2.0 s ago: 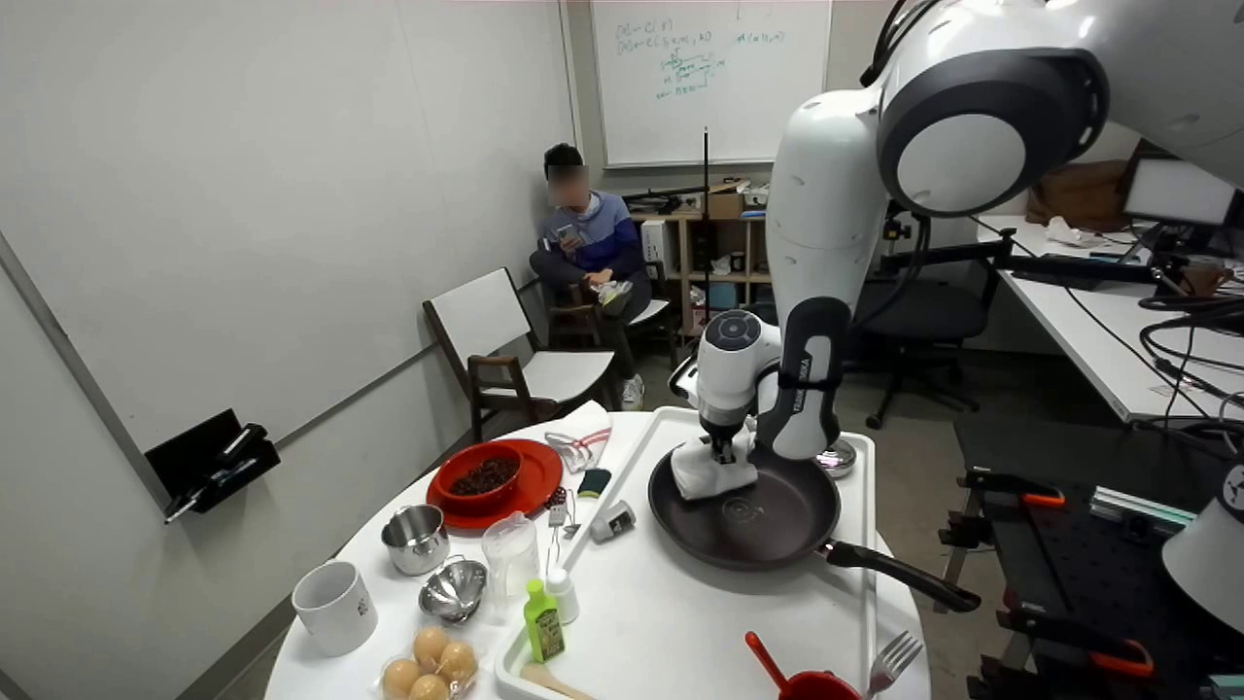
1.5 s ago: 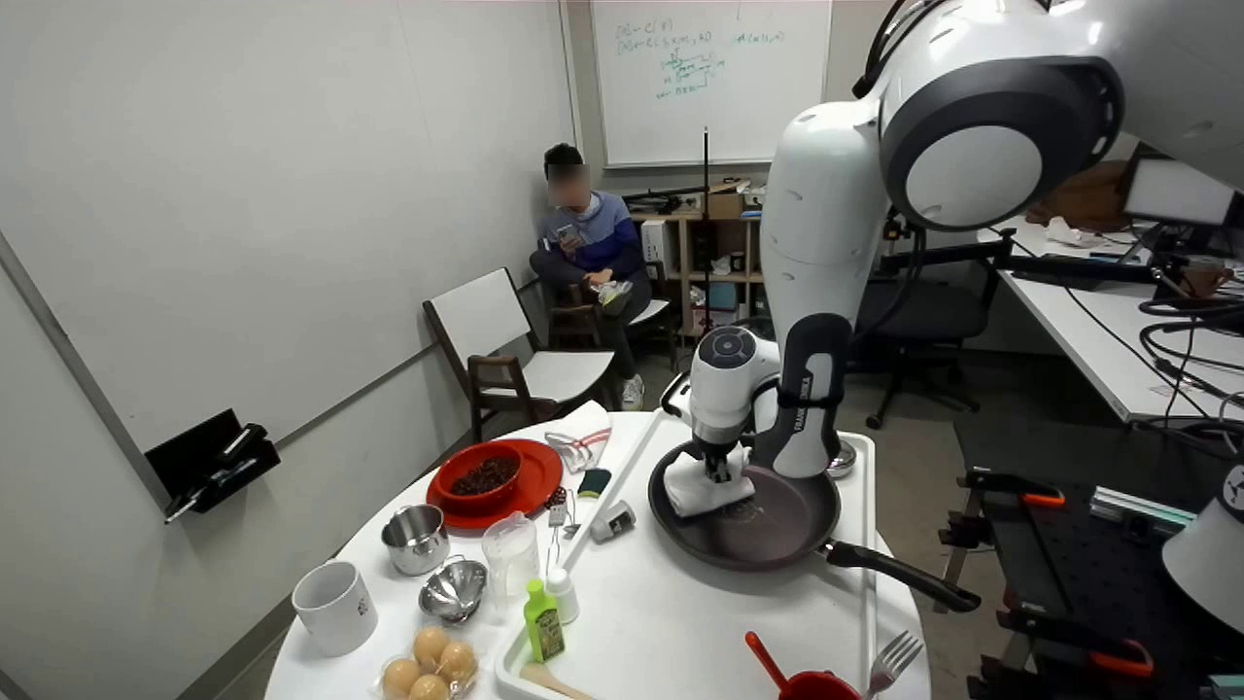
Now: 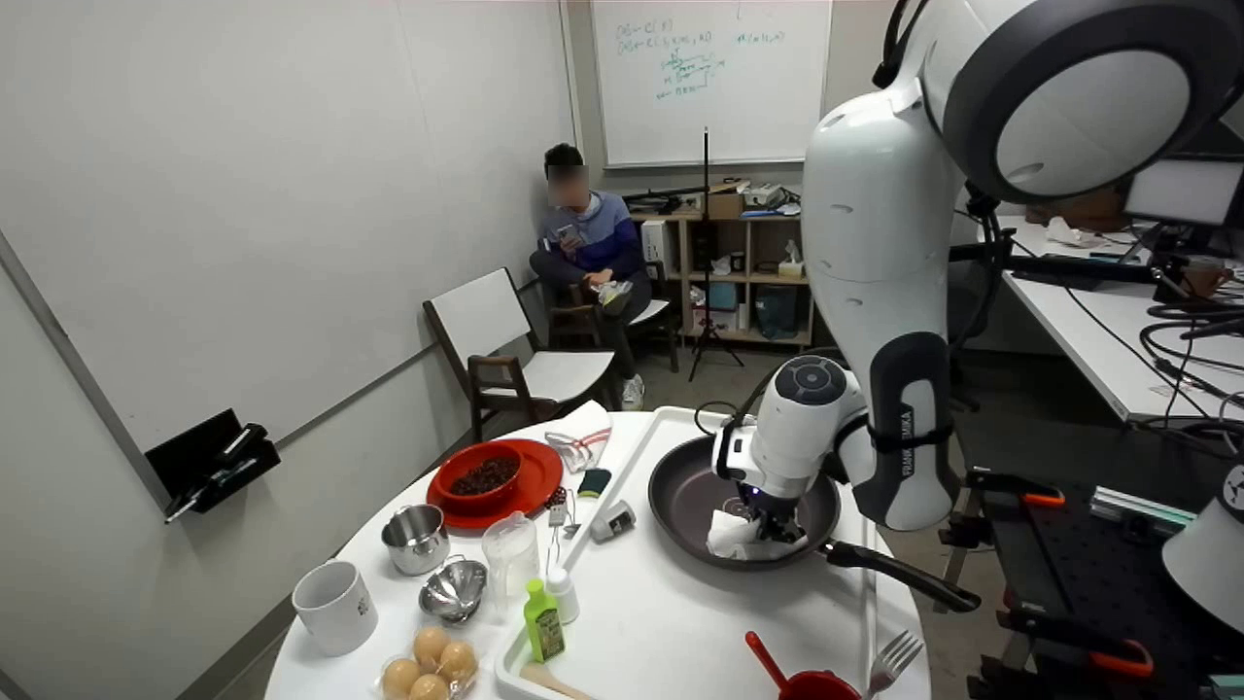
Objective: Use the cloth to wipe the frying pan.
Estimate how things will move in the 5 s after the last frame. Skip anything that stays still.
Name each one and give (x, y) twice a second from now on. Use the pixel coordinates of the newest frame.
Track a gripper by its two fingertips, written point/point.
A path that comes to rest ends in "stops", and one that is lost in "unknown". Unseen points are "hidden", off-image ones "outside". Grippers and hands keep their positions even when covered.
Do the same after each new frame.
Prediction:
white cloth: (754, 535) (747, 526) (740, 516) (735, 495) (727, 476) (718, 461) (724, 471) (726, 488) (741, 511) (753, 521) (765, 525)
gripper: (751, 529)/(757, 536) (767, 530)/(774, 537) (742, 499)/(747, 506) (735, 474)/(739, 481) (725, 452)/(728, 459) (720, 442)/(722, 448) (725, 455)/(727, 462) (728, 479)/(730, 486) (740, 501)/(744, 508) (762, 522)/(768, 529) (769, 521)/(776, 527)

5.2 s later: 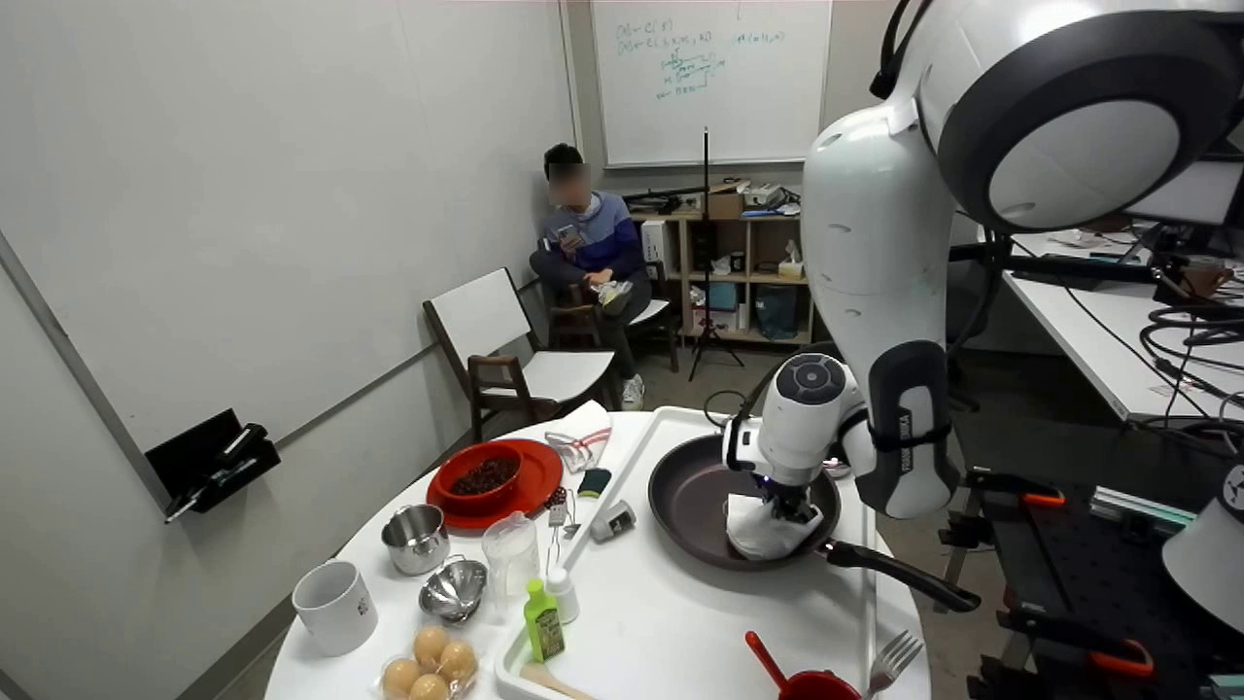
white cloth: (770, 527) (764, 504) (755, 484) (732, 471) (722, 477) (712, 488) (704, 501) (708, 513) (721, 523) (755, 532) (776, 519)
gripper: (767, 509)/(773, 516) (759, 485)/(764, 491) (752, 468)/(756, 475) (732, 454)/(735, 461) (723, 460)/(726, 467) (710, 472)/(713, 479) (701, 486)/(704, 494) (705, 503)/(709, 511) (721, 519)/(726, 527) (755, 525)/(761, 531) (772, 498)/(778, 504)

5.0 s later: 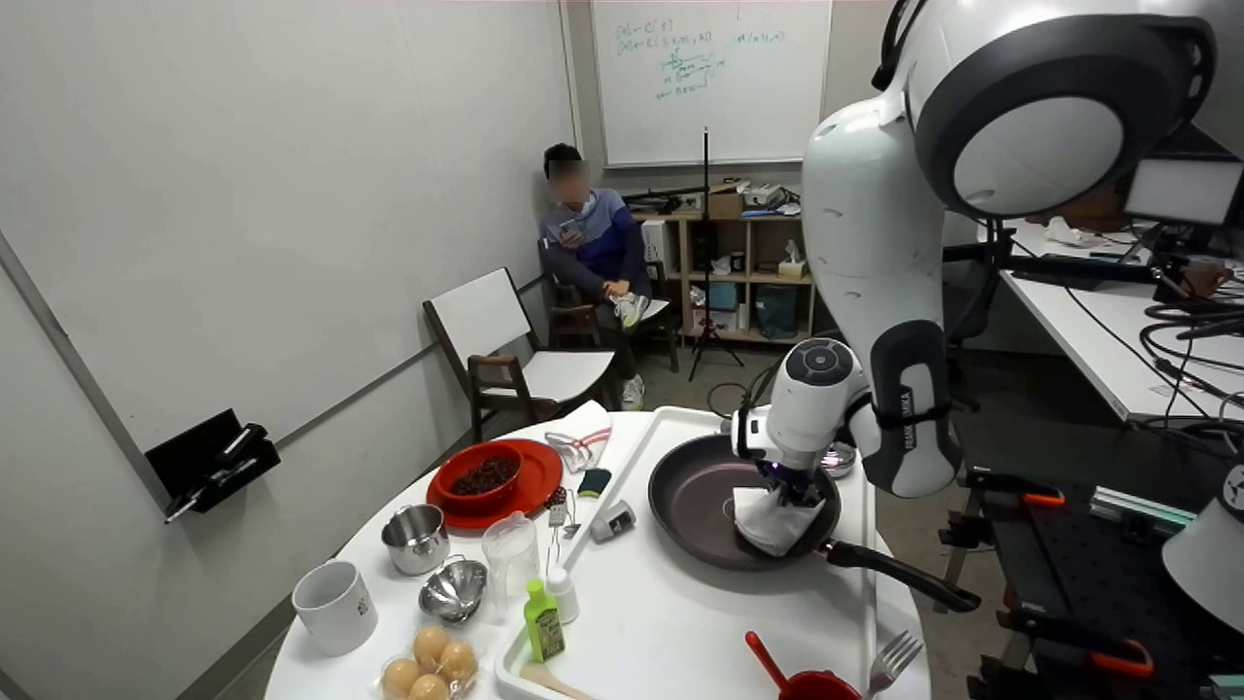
white cloth: (776, 519) (765, 498) (754, 476) (736, 474) (713, 479) (702, 493) (701, 502) (705, 512) (714, 518) (693, 515) (686, 534)
gripper: (772, 498)/(778, 504) (767, 470)/(772, 476) (753, 458)/(757, 464) (736, 459)/(739, 465) (712, 464)/(715, 470) (700, 481)/(703, 488) (700, 490)/(703, 497) (706, 506)/(710, 513) (718, 516)/(722, 523) (695, 489)/(700, 497) (675, 483)/(680, 491)

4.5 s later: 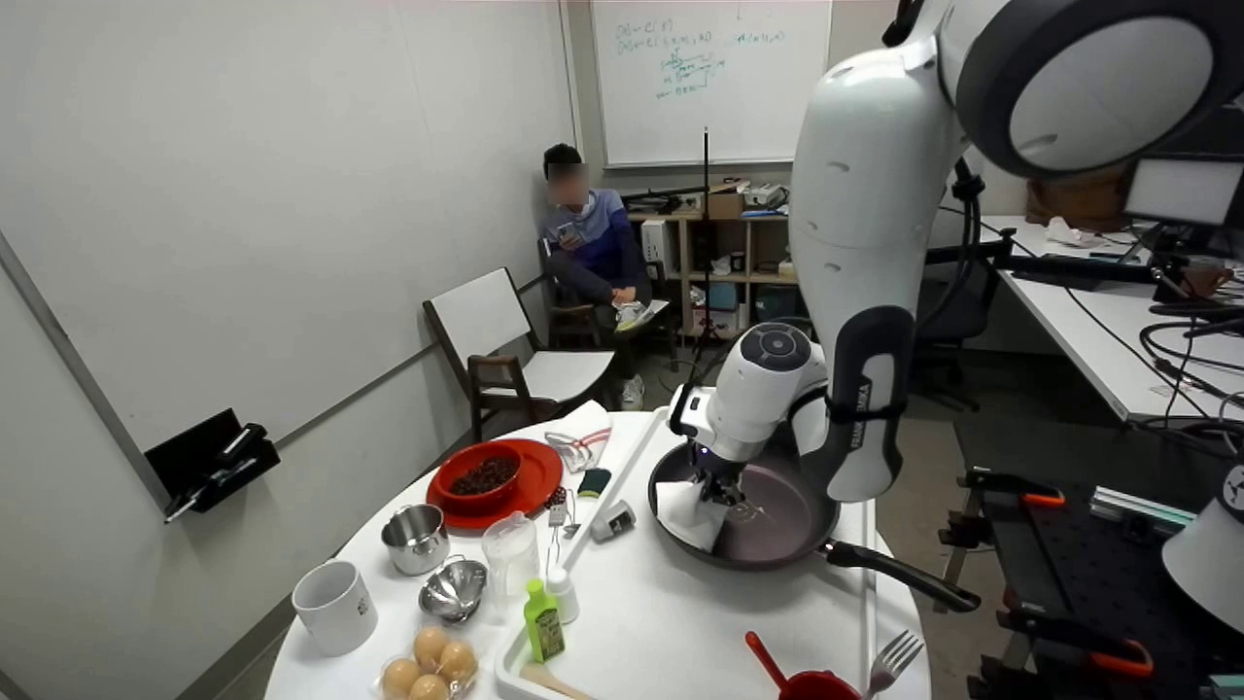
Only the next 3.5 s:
white cloth: (694, 513) (687, 533) (679, 555) (670, 593) (668, 635) (662, 627) stops
gripper: (697, 491)/(702, 499) (676, 482)/(681, 490) (686, 526)/(694, 534) (670, 551)/(678, 560) (658, 556)/(681, 580) (663, 533)/(709, 580) (692, 520)/(738, 566) (700, 512)/(746, 559)

